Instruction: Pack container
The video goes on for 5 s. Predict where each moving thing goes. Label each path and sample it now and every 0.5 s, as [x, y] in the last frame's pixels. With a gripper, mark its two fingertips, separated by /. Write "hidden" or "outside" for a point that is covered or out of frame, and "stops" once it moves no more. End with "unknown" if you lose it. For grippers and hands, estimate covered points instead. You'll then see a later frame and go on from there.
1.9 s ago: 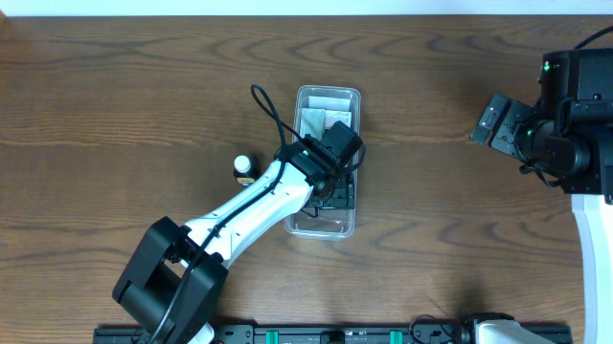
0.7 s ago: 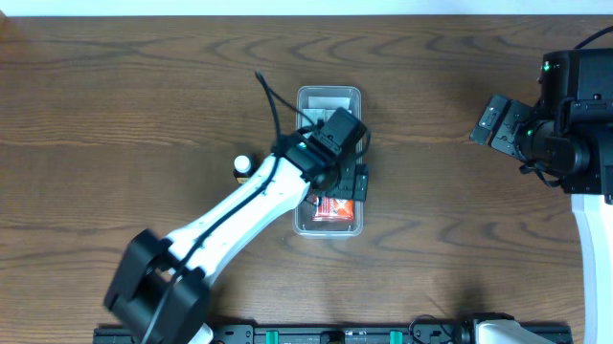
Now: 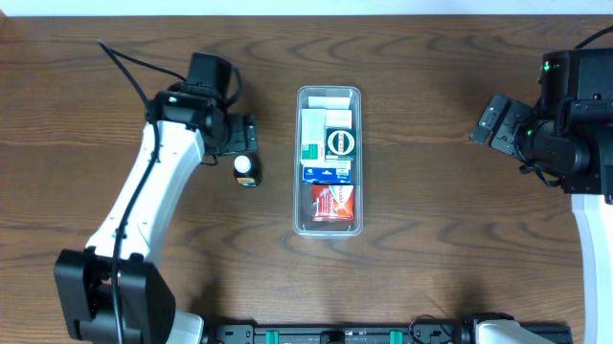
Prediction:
robot's left gripper: [202, 147]/[245, 141] [220, 158]/[253, 156] [223, 162]/[253, 161] [229, 161]/[260, 162] [235, 166]/[256, 167] [232, 168]/[245, 168] [264, 169]/[278, 172] [316, 198]/[330, 200] [328, 208]/[341, 209] [325, 210]/[338, 210] [322, 215]/[335, 216]

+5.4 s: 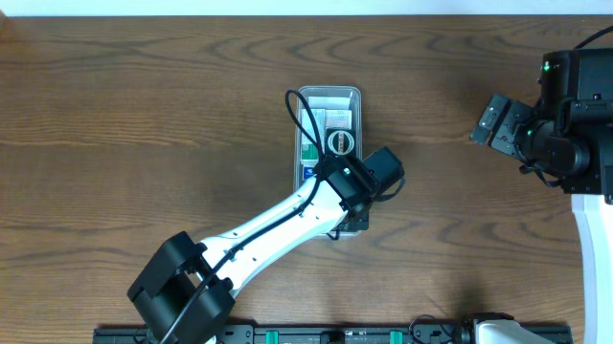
robot's left gripper: [329, 218]/[341, 219] [324, 211]/[362, 213] [315, 187]/[357, 195] [119, 146]/[183, 126] [72, 156]/[134, 127] stops
robot's right gripper: [482, 121]/[539, 147] [482, 121]/[539, 147] [482, 121]/[539, 147] [482, 121]/[539, 147] [482, 121]/[539, 147] [482, 121]/[539, 147] [492, 117]/[558, 126] [466, 209]/[529, 205] [450, 211]/[506, 207] [434, 215]/[484, 210] [434, 215]/[484, 209]

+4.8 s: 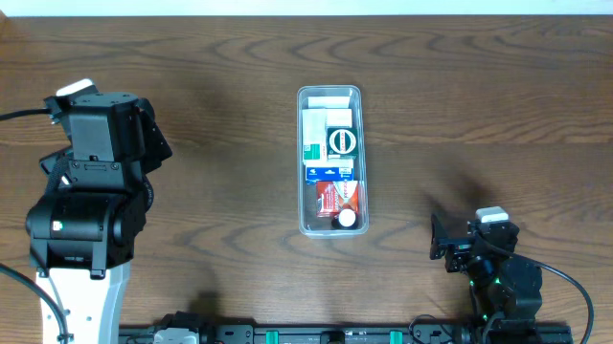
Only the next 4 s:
robot's left gripper: [73, 155]/[135, 127] [72, 156]/[134, 127] [43, 238]/[107, 199] [88, 245]/[140, 215] [123, 231]/[168, 205] [139, 229]/[181, 205] stops

